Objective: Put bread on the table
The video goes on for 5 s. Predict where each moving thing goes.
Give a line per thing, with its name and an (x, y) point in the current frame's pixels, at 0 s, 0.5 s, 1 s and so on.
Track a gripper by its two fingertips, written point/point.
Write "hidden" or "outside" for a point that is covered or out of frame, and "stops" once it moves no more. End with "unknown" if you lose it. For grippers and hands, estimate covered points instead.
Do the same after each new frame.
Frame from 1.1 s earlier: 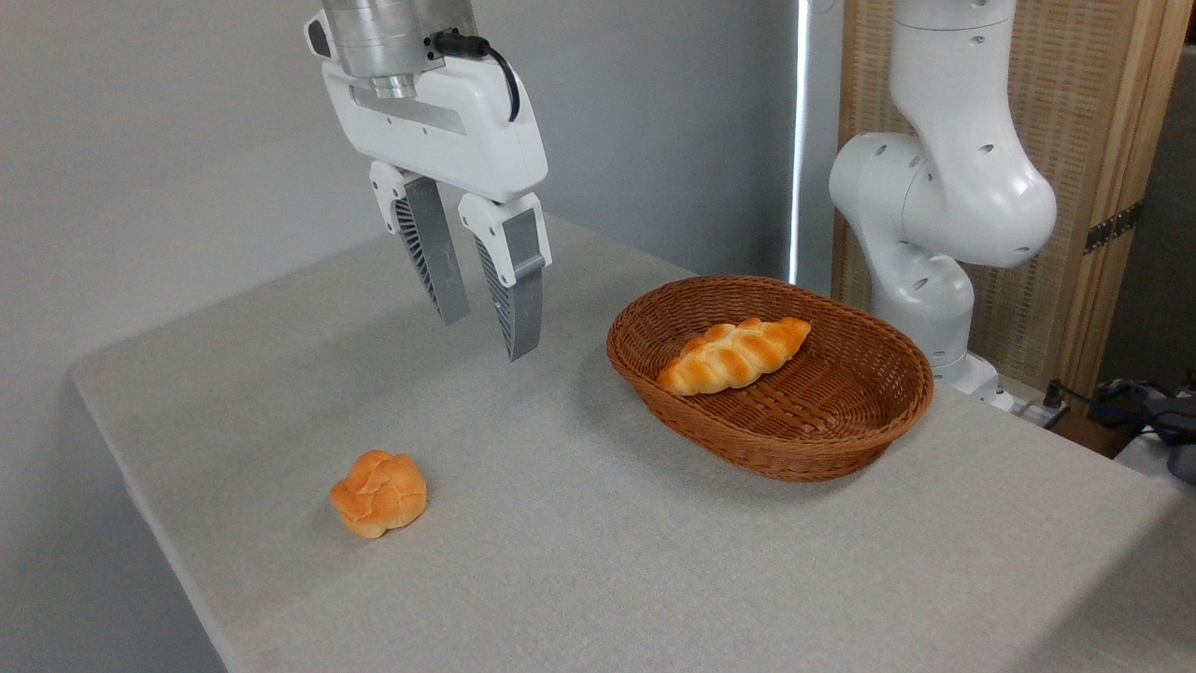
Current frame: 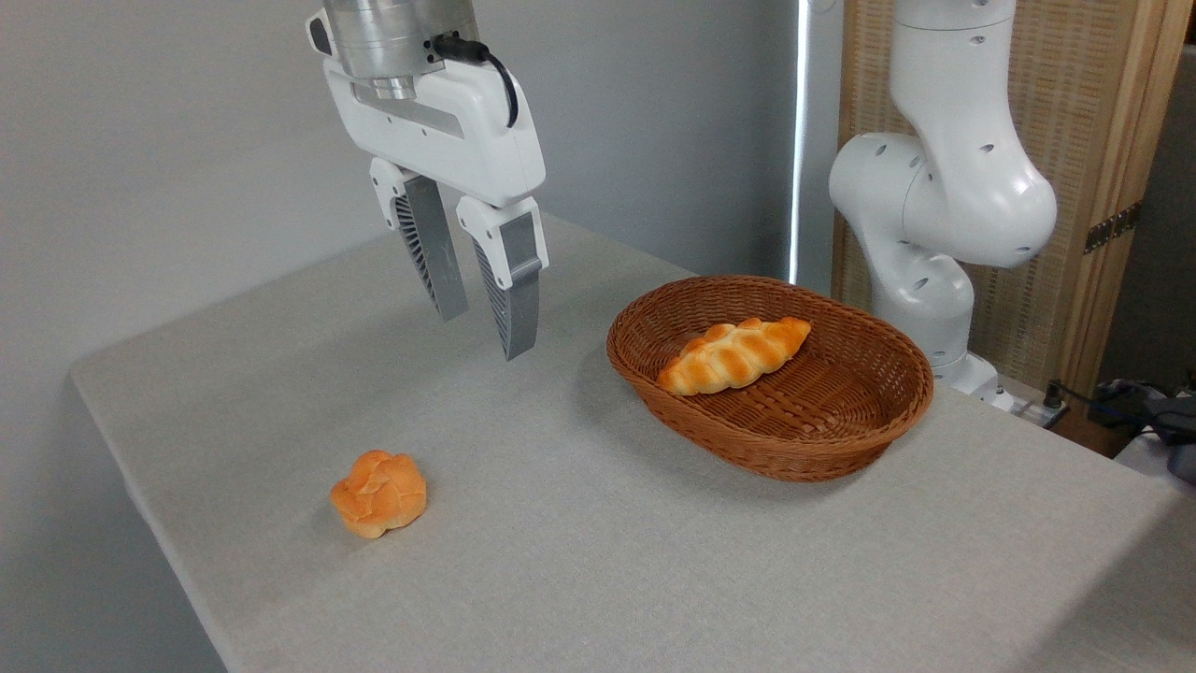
robot gripper: (450, 318)/(514, 357) (452, 318)/(515, 357) (453, 318)/(516, 357) (454, 318)/(518, 357) (535, 292)/(596, 331) (620, 294)/(677, 332) (660, 332)/(710, 367) (676, 350)/(721, 383) (687, 362)/(725, 391) (691, 365)/(721, 387) (718, 350)/(736, 368)

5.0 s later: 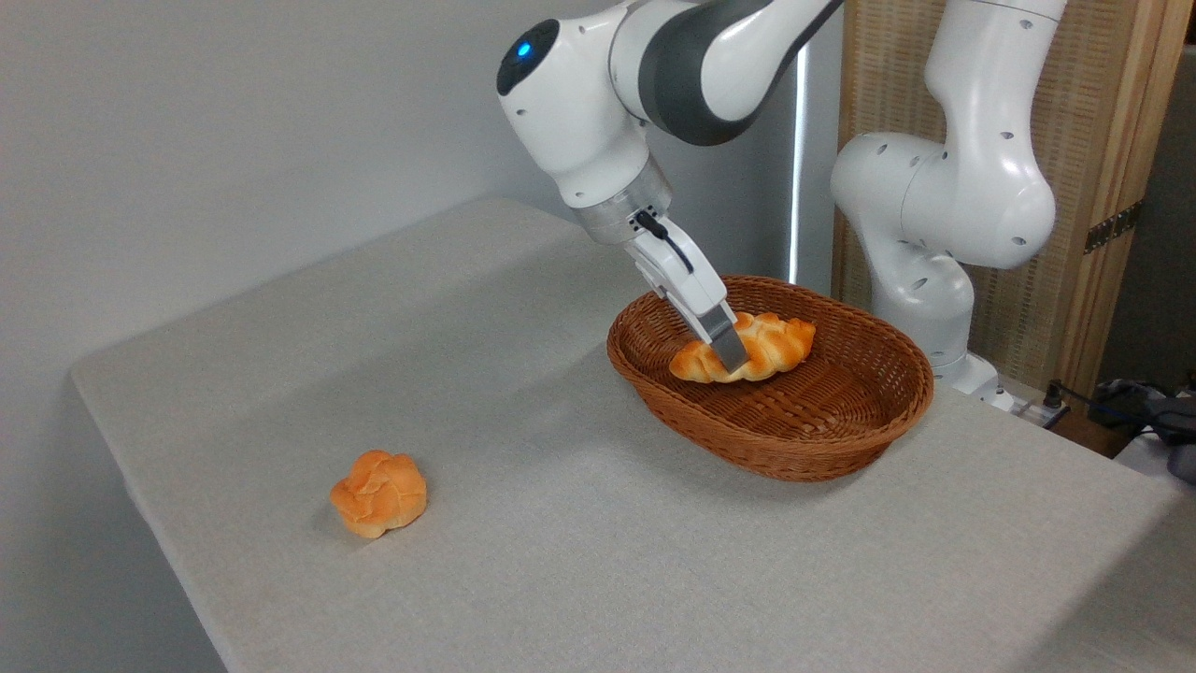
long braided bread: (744, 348) (720, 335) (648, 334) (558, 446) (512, 512) (504, 531) (475, 585) stops
robot gripper: (718, 350)/(736, 368) (686, 336)/(704, 354) (610, 327)/(634, 350) (519, 432)/(546, 463) (474, 495)/(501, 530) (469, 500)/(500, 541) (458, 486)/(506, 546) (455, 402)/(510, 452) (453, 318)/(514, 357) (454, 290)/(517, 326) (456, 300)/(520, 337)

